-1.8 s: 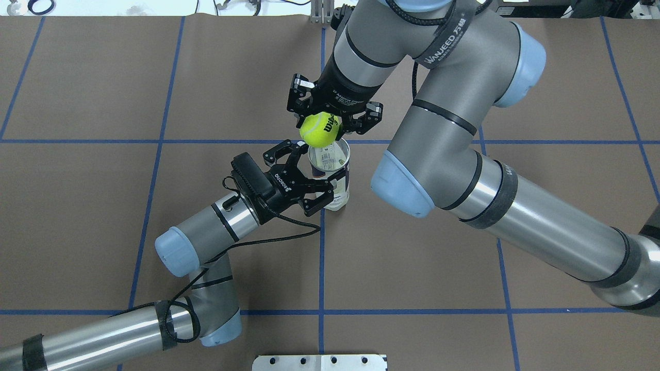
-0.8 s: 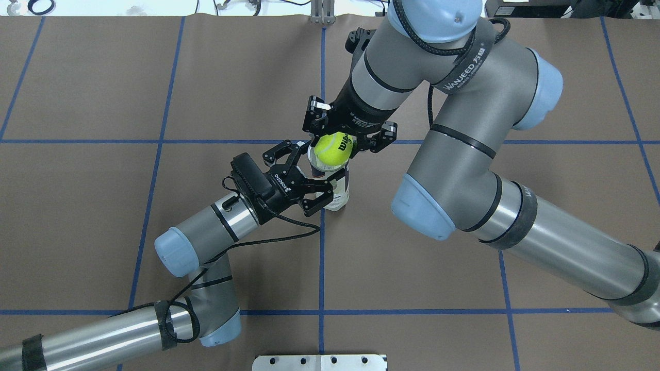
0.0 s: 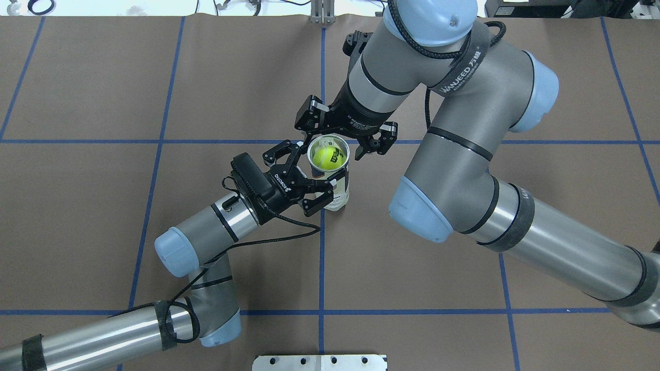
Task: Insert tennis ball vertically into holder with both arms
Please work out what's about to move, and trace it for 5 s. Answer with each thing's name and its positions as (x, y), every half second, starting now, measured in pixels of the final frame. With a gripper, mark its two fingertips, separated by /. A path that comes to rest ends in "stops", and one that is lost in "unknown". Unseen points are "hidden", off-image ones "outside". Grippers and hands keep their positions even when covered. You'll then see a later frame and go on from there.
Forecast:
yellow tennis ball: (329, 159) (331, 172) (332, 175) stops
robot's left gripper: (319, 142)/(344, 170) (319, 141)/(344, 170) (317, 140)/(345, 172) (296, 141)/(324, 174) (248, 146)/(275, 181) (185, 116)/(216, 140) (127, 71)/(162, 86) (72, 35)/(113, 46) (36, 25)/(79, 32) (3, 37)/(44, 33) outside
robot's right gripper: (309, 143)/(354, 156) (311, 143)/(357, 156) (325, 134)/(370, 148) (341, 120)/(385, 134) (396, 100)/(439, 113) (465, 86)/(507, 94) (504, 69)/(545, 76) (537, 65)/(580, 70) (557, 72)/(599, 75) (583, 64)/(626, 65) (620, 65)/outside

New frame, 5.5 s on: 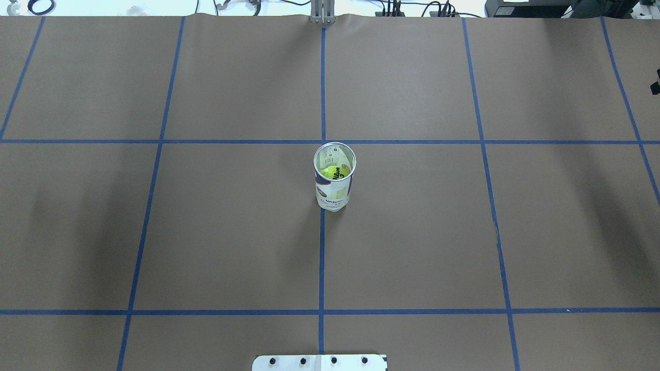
robot's right gripper: (654, 91)/outside outside outside outside outside outside outside outside outside stops

